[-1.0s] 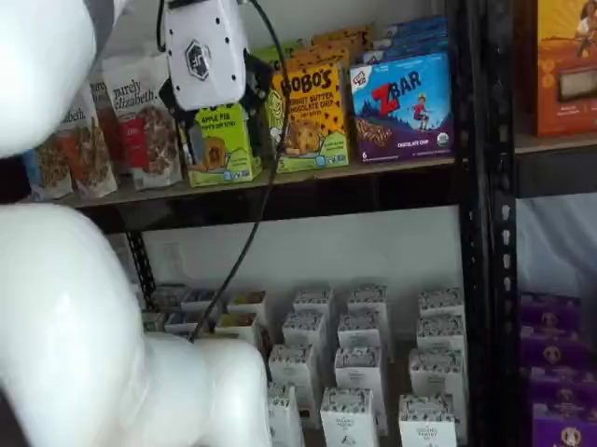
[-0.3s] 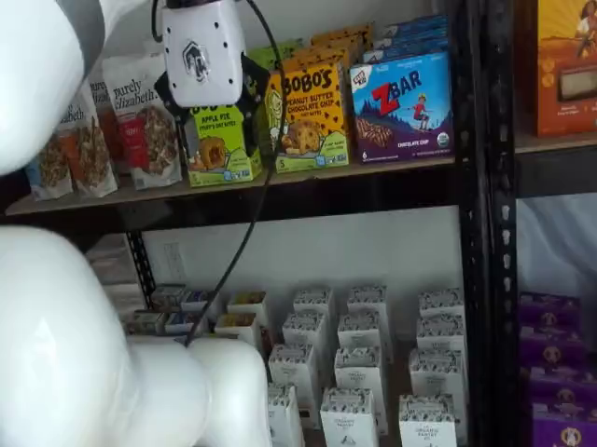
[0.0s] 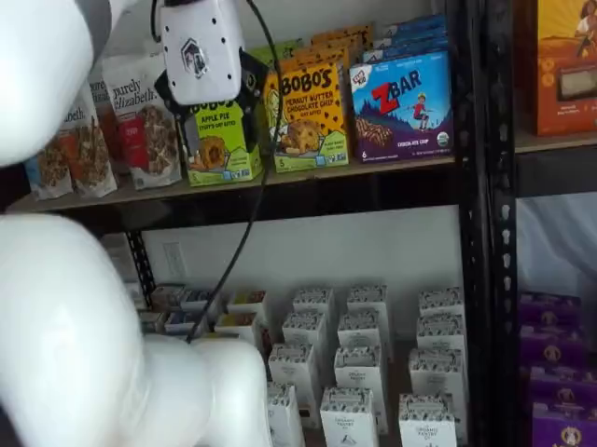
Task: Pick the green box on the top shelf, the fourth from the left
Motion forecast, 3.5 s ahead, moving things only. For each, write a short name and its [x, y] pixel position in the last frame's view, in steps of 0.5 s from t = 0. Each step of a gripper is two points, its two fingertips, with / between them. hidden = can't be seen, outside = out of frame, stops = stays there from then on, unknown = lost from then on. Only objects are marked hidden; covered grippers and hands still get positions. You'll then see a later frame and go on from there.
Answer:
white gripper with black fingers: [188, 161]/[250, 153] [184, 156]/[242, 147] [181, 145]/[238, 136] [176, 136]/[229, 127] [174, 130]/[226, 122] [176, 129]/[227, 120] [179, 129]/[230, 121] [182, 129]/[232, 121]

